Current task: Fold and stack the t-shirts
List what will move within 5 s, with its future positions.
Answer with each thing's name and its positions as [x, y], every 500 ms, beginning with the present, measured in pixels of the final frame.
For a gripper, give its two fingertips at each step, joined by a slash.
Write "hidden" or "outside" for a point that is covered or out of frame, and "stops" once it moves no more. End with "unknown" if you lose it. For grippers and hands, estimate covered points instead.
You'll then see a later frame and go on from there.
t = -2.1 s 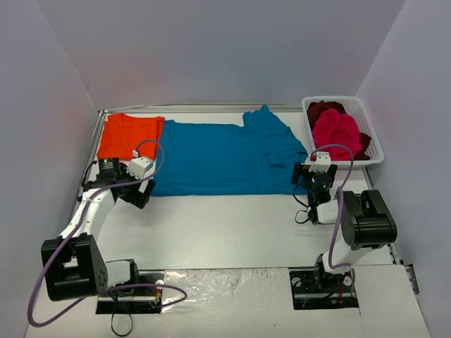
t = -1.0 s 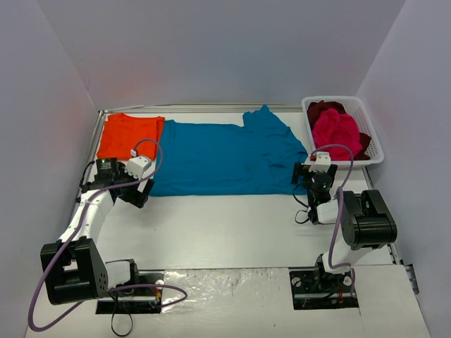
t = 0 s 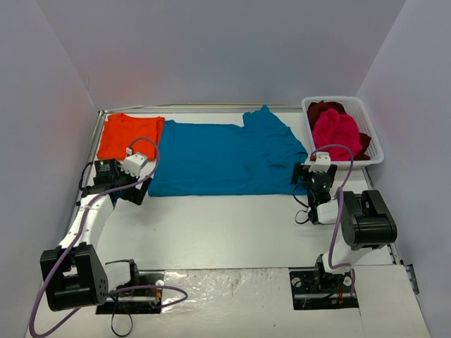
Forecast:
teal t-shirt: [232, 157] [232, 157] [232, 157] [232, 157] [232, 157] [232, 157] [231, 160] [230, 173] [228, 185] stops
robot's left gripper: [121, 184]/[143, 194] [120, 180]/[142, 190] [123, 176]/[145, 185] [141, 171]/[149, 176] [172, 187]/[172, 188] [168, 192]/[168, 193] [168, 189]/[169, 190] [160, 212]/[161, 213] [156, 238]/[156, 239] [162, 225]/[162, 226] [161, 180]/[169, 194]
robot's right gripper: [298, 168]/[323, 170] [295, 166]/[320, 165] [289, 161]/[311, 150] [298, 161]/[299, 161] [297, 176]/[298, 176] [296, 183]/[297, 183] [296, 183]/[297, 183] [296, 194]/[297, 194] [298, 211]/[299, 210] [301, 218]/[301, 217] [290, 170]/[292, 168]

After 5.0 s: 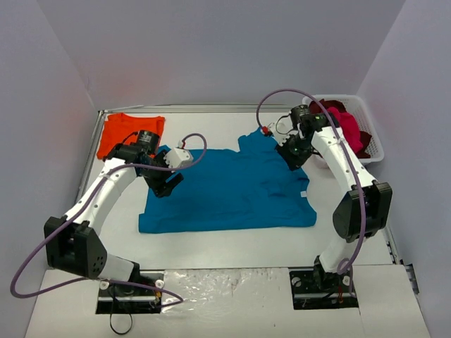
robot's left gripper: [161, 180]/[169, 194] [162, 158]/[169, 166] [153, 150]/[156, 154] [157, 152]/[159, 157] [161, 147]/[164, 154] [162, 147]/[164, 154] [161, 151]/[162, 152] [163, 155]/[163, 156] stops
robot's right gripper: [290, 170]/[292, 168] [277, 166]/[280, 163] [283, 167]/[286, 164] [283, 171]/[286, 168] [282, 174]/[286, 172] [283, 177]/[286, 174] [283, 175]/[287, 172] [286, 137]/[291, 134] [272, 131]/[277, 129] [267, 129]/[272, 127] [264, 135]/[269, 134]

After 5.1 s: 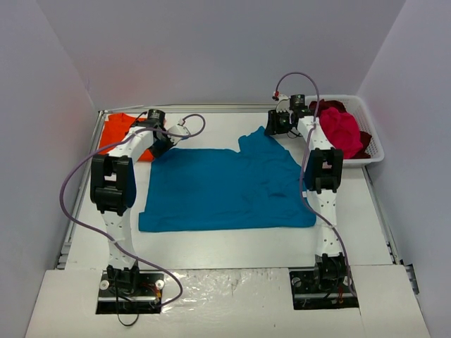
teal t-shirt: [230, 187] [230, 187] [230, 187] [230, 187] [230, 188] [230, 189] [230, 193] [229, 198] stops
robot's left gripper: [160, 156]/[161, 156] [161, 156]/[161, 157] [161, 156]/[161, 157] [160, 158]/[161, 159] [157, 152]/[158, 153] [155, 159]/[156, 160] [150, 163]/[151, 164] [149, 173]/[150, 174] [148, 181]/[149, 182] [149, 187]/[150, 188] [150, 191]/[154, 198]
robot's right gripper: [264, 135]/[269, 134] [262, 134]/[266, 133] [260, 133]/[262, 133] [263, 135]/[264, 135] [272, 125]/[273, 125] [276, 137]/[278, 137] [283, 145]/[284, 144] [287, 163]/[288, 162] [288, 175]/[289, 174] [288, 184]/[289, 184] [282, 196]/[288, 193]

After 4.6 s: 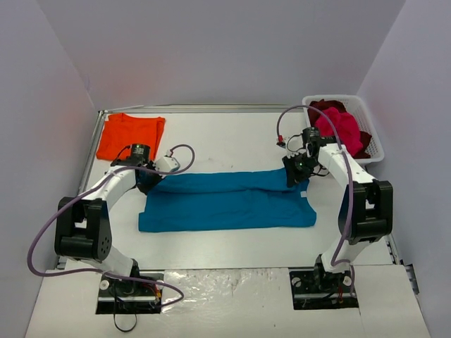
robot's left gripper: [150, 187]/[150, 188] [150, 192]/[154, 198] [144, 179]/[151, 188] [140, 182]/[150, 193] [134, 183]/[148, 197] [122, 174]/[144, 189] [124, 175]/[145, 189] [124, 175]/[146, 189] [124, 174]/[146, 189] [125, 177]/[146, 191] [125, 179]/[147, 193]
robot's right gripper: [288, 186]/[289, 185] [282, 197]/[288, 194] [280, 205]/[287, 200] [286, 213]/[290, 205] [285, 193]/[288, 185] [270, 189]/[273, 184] [266, 186]/[267, 184] [266, 185]/[267, 184] [263, 198]/[263, 197] [260, 217]/[261, 214] [255, 221]/[257, 215]

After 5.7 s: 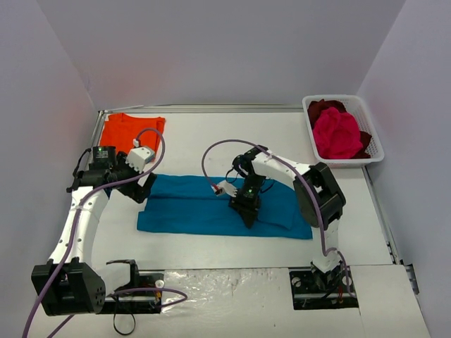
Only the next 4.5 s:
robot's left gripper: [129, 179]/[149, 194] [151, 186]/[160, 202] [167, 191]/[169, 203] [168, 192]/[169, 204] [170, 199]/[171, 211] [167, 203]/[168, 219] [168, 204]/[168, 222] [170, 206]/[168, 224] [171, 207]/[167, 224] [180, 201]/[177, 218]
robot's right gripper: [248, 227]/[249, 222] [265, 208]/[267, 202] [276, 206]/[279, 200] stops

